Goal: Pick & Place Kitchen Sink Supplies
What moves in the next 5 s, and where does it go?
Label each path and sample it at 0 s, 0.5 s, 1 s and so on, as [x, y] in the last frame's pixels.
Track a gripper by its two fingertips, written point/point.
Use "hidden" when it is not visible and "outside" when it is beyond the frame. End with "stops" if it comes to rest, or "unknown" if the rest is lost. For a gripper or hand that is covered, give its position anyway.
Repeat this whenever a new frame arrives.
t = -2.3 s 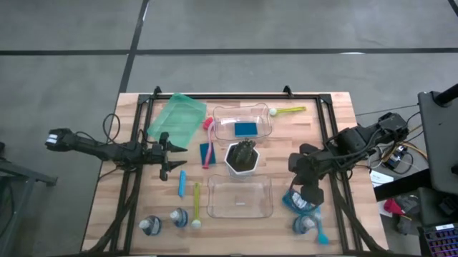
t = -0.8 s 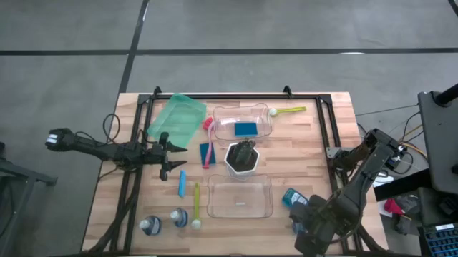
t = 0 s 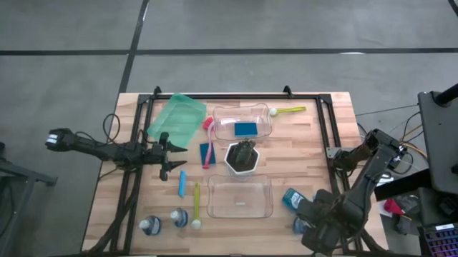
blue dish soap bottle: [303, 224] [303, 224] [303, 224] [301, 223] [296, 222] [292, 220] [281, 209] [263, 199] [249, 198] [243, 199] [239, 198]
robot's right gripper: [307, 229]/[311, 215] [307, 231]/[312, 217] [306, 232]/[310, 220] [306, 229]/[309, 222] [304, 227]/[307, 221] [297, 220]/[300, 214] [288, 208]/[290, 202] [269, 198]/[272, 192] [252, 197]/[255, 191] [244, 197]/[246, 191] [241, 194]/[243, 188]

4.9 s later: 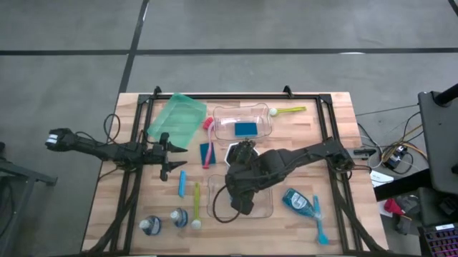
robot's right gripper: [241, 193]/[244, 187] [238, 197]/[240, 191] [237, 198]/[239, 192] [236, 200]/[238, 193] [236, 202]/[239, 194] [242, 209]/[245, 197] [263, 223]/[266, 210] [286, 245]/[291, 232] [309, 230]/[315, 220] [311, 227]/[316, 217] [316, 224]/[320, 215]

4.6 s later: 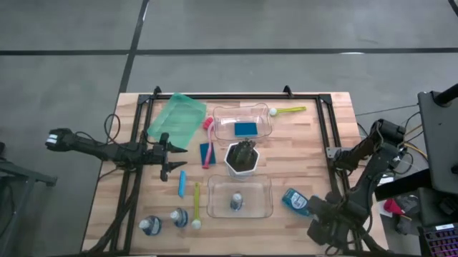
blue dish soap bottle: [301, 203] [301, 203] [301, 203] [303, 204] [305, 210] [315, 217] [313, 216] [301, 213] [290, 223] [288, 227] [292, 233]
robot's right gripper: [313, 226]/[318, 216] [316, 223]/[320, 214] [315, 222]/[319, 213] [319, 223]/[320, 221] [323, 226]/[324, 226] [334, 230]/[335, 230] [321, 217]/[322, 217] [311, 220]/[313, 220] [299, 229]/[300, 229] [296, 230]/[299, 230] [295, 231]/[301, 230]

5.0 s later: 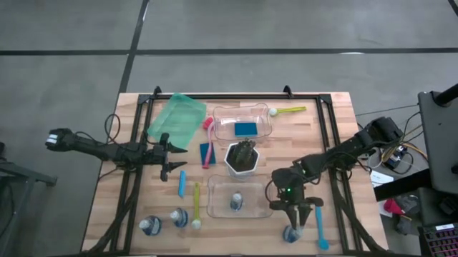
robot's right gripper: [295, 231]/[301, 230] [289, 224]/[297, 224] [291, 223]/[295, 220] [294, 208]/[297, 199] [298, 222]/[298, 205] [303, 243]/[303, 225] [296, 241]/[296, 224] [295, 241]/[296, 225] [294, 240]/[295, 227] [294, 235]/[294, 228] [288, 225]/[289, 218]

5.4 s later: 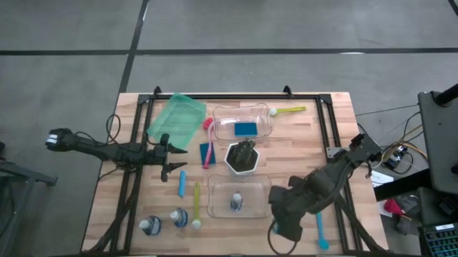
blue dish soap bottle: [282, 222] [266, 203] [256, 195] [253, 197] stops
robot's right gripper: [284, 218]/[286, 211] [274, 200]/[277, 194] [263, 189]/[266, 183] [257, 193]/[258, 186] [252, 197]/[253, 191] [255, 197]/[256, 189] [251, 199]/[251, 192] [252, 201]/[253, 192] [253, 201]/[254, 189] [269, 210]/[273, 198] [289, 218]/[298, 209]

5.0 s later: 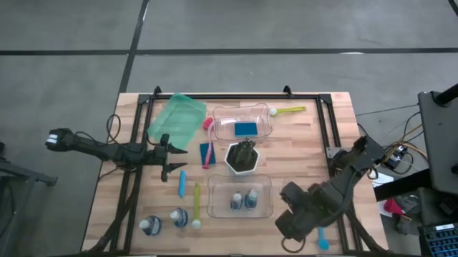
blue dish brush: [320, 226] [320, 226] [320, 226] [320, 226] [318, 226] [314, 226] [308, 226] [297, 230] [279, 223] [257, 202] [240, 186]
robot's left gripper: [187, 153]/[187, 163] [187, 153]/[187, 163] [187, 153]/[187, 163] [187, 153]/[187, 164] [187, 153]/[187, 163] [187, 153]/[187, 164] [187, 153]/[187, 163] [187, 153]/[187, 164] [187, 153]/[187, 163] [183, 140]/[180, 144] [179, 136]/[174, 140]
robot's right gripper: [289, 218]/[298, 209] [308, 233]/[320, 228] [311, 242]/[322, 239] [313, 236]/[324, 233] [315, 236]/[324, 232] [315, 231]/[316, 231] [309, 232]/[311, 231] [301, 241]/[302, 239] [281, 237]/[282, 235] [258, 212]/[259, 210] [240, 192]/[241, 190]

